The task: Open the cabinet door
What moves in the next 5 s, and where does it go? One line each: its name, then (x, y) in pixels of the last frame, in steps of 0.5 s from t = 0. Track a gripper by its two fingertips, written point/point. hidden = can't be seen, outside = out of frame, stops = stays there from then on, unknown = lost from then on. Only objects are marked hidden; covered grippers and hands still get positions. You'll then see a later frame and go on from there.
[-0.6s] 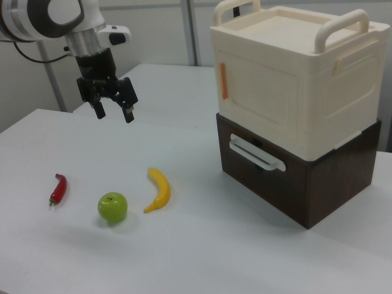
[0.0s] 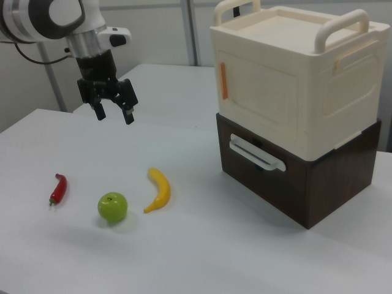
cream cabinet door with orange handle: (258, 93) (258, 93) (258, 93) (258, 93) (258, 93) (258, 93) (258, 93) (258, 93) (257, 94) (254, 95) (251, 97)
gripper: (130, 122)/(105, 119) (144, 124)/(121, 119) (188, 106)/(168, 97) (217, 91)/(196, 84) (226, 83)/(205, 76) (229, 86)/(216, 81) (229, 86)/(223, 84) (226, 85)/(223, 84) (220, 87)/(217, 86) (219, 88)/(207, 84) (218, 71)/(197, 64)

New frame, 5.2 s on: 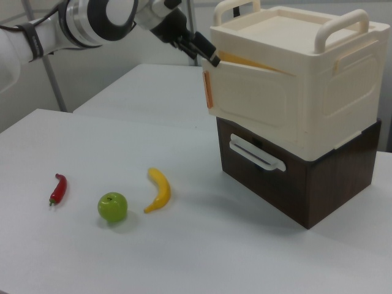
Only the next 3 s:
cream cabinet door with orange handle: (250, 97) (249, 98) (248, 99) (245, 105) (240, 116) (249, 128) (267, 141)
gripper: (218, 62)/(197, 56) (221, 35)/(199, 29) (225, 48)/(203, 44) (226, 64)/(202, 65) (225, 89)/(199, 92) (234, 111)/(205, 112) (210, 113)/(182, 110)

